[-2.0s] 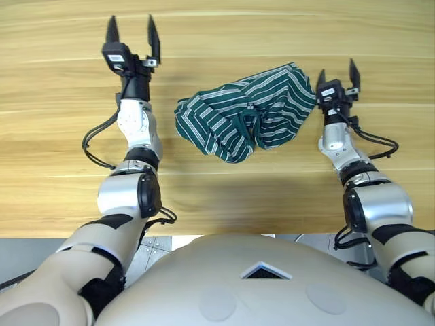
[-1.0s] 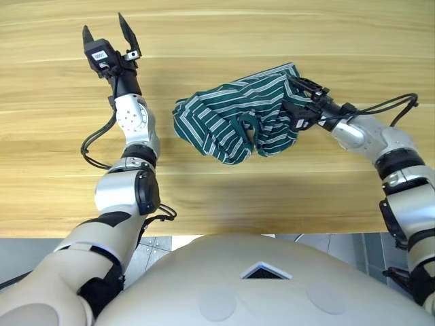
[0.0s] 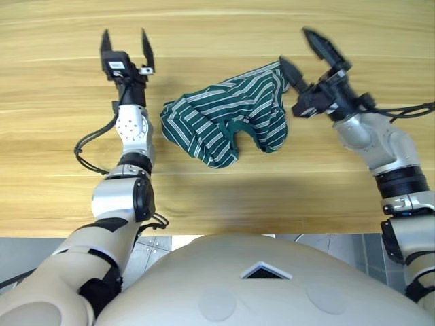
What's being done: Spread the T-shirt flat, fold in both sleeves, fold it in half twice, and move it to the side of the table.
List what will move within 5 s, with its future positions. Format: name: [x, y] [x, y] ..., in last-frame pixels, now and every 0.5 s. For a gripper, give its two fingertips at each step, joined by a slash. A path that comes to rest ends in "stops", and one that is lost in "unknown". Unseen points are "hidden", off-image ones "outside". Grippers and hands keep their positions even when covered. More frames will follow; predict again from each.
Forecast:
green striped T-shirt: [228, 116] [228, 116] [228, 116] [228, 117] [228, 117] [228, 117] [228, 115] [227, 115] [234, 110] [252, 98] [270, 86]
left gripper: [106, 29]/[143, 28] [141, 69]/[175, 94] [180, 117]/[199, 153] [200, 134]/[205, 164] [210, 139]/[212, 167] [216, 141]/[217, 167] [222, 141]/[222, 166] [218, 140]/[217, 163] [195, 128]/[197, 145] [167, 93]/[170, 103] [138, 58]/[143, 62]
right gripper: [280, 56]/[303, 28] [297, 45]/[331, 14] [285, 162]/[296, 140] [277, 145]/[284, 120] [274, 145]/[278, 123] [274, 139]/[274, 124] [274, 130]/[272, 123] [273, 129]/[271, 123] [292, 116]/[292, 110] [345, 84]/[350, 78] [398, 52]/[408, 46]

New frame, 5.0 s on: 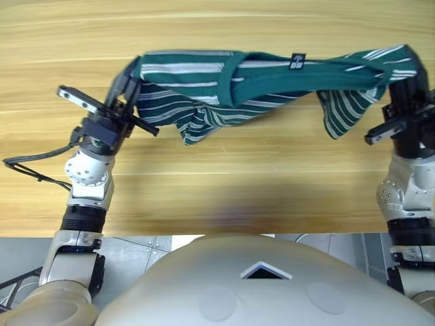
green striped T-shirt: [270, 86] [245, 45] [233, 13] [223, 79] [214, 107] [234, 96] [233, 52] [223, 11] [216, 74] [212, 99] [206, 110]
left gripper: [138, 58]/[143, 62] [81, 0]/[93, 0] [107, 0]/[117, 0] [150, 103]/[153, 106] [149, 137]/[152, 141] [136, 82]/[141, 86] [125, 14]/[132, 14] [96, 0]/[105, 0] [142, 109]/[146, 111] [143, 145]/[146, 149] [142, 148]/[144, 152]
right gripper: [398, 52]/[408, 46] [398, 0]/[408, 0] [355, 0]/[365, 0] [294, 112]/[296, 108] [287, 144]/[287, 137] [335, 75]/[340, 70] [335, 12]/[344, 12] [347, 0]/[357, 0] [290, 98]/[291, 92] [275, 152]/[276, 143] [276, 165]/[280, 149]

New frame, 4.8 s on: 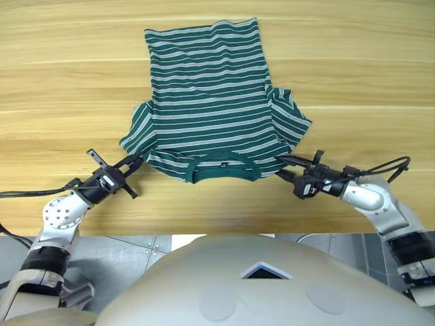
green striped T-shirt: [212, 107] [197, 114] [186, 120] [186, 120] [186, 120] [189, 120] [207, 114] [232, 110] [236, 110] [235, 111] [233, 117]
left gripper: [145, 151]/[147, 156] [138, 143]/[141, 146] [131, 134]/[135, 137] [124, 124]/[131, 132] [87, 109]/[110, 129] [30, 93]/[61, 113] [34, 78]/[74, 95] [110, 84]/[154, 119] [165, 118]/[191, 158] [177, 134]/[191, 175] [122, 120]/[140, 159]
right gripper: [275, 172]/[276, 157] [278, 154]/[285, 137] [279, 139]/[289, 121] [266, 138]/[273, 122] [263, 142]/[268, 126] [268, 138]/[274, 122] [291, 120]/[300, 106] [319, 79]/[335, 64] [335, 54]/[355, 38] [326, 47]/[345, 30] [311, 44]/[329, 26]

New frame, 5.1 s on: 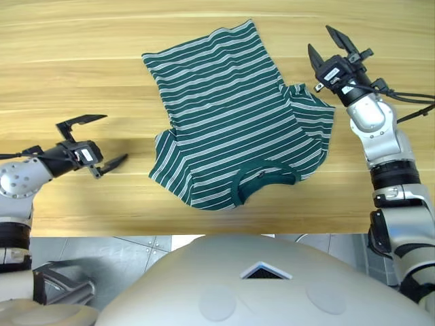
green striped T-shirt: [232, 118] [232, 118] [219, 115] [205, 113] [192, 110] [212, 106] [232, 101] stops
left gripper: [107, 115]/[128, 155] [173, 87]/[199, 134] [160, 75]/[189, 119] [147, 63]/[179, 103] [135, 51]/[169, 88] [154, 68]/[179, 94] [173, 86]/[189, 101] [153, 134]/[163, 150] [138, 142]/[145, 158] [141, 119]/[148, 137] [154, 127]/[154, 134]
right gripper: [309, 43]/[326, 25] [295, 56]/[310, 38] [279, 74]/[291, 57] [263, 92]/[272, 76] [247, 111]/[253, 94] [273, 103]/[281, 86] [299, 94]/[309, 78] [317, 42]/[340, 23] [333, 20]/[364, 1] [336, 23]/[366, 5] [341, 23]/[372, 6]

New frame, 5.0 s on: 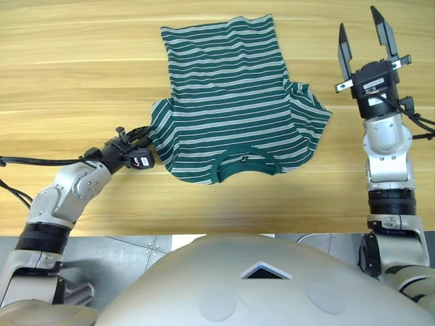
left gripper: [154, 127]/[154, 134] [160, 126]/[161, 132] [170, 126]/[172, 130] [193, 126]/[195, 132] [196, 119]/[205, 132] [177, 113]/[196, 131] [194, 139]/[207, 158] [186, 152]/[203, 169] [185, 131]/[203, 152] [194, 127]/[210, 150] [198, 128]/[215, 151]
right gripper: [341, 23]/[372, 6] [342, 25]/[371, 8] [342, 28]/[371, 11] [343, 29]/[372, 13] [342, 26]/[371, 10] [343, 22]/[372, 6] [347, 18]/[377, 2] [349, 49]/[373, 34] [332, 135]/[339, 121] [322, 117]/[328, 103] [323, 109]/[326, 99]

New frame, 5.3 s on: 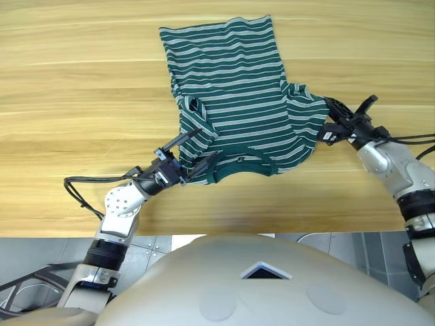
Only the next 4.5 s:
green striped T-shirt: [236, 101] [231, 98] [232, 98] [232, 98] [228, 98] [232, 99] [236, 101] [235, 104] [234, 107] [234, 109]
left gripper: [201, 129]/[218, 152] [201, 128]/[218, 151] [202, 127]/[218, 150] [202, 127]/[220, 150] [204, 127]/[222, 150] [203, 132]/[217, 154] [195, 139]/[204, 159] [187, 143]/[195, 163] [188, 157]/[192, 177] [190, 170]/[189, 192]
right gripper: [324, 104]/[325, 97] [298, 93]/[299, 87] [302, 87]/[304, 81] [298, 98]/[302, 90] [275, 113]/[283, 99] [284, 121]/[293, 105] [328, 77]/[350, 64] [369, 35]/[403, 26] [334, 103]/[350, 90] [300, 170]/[298, 154]

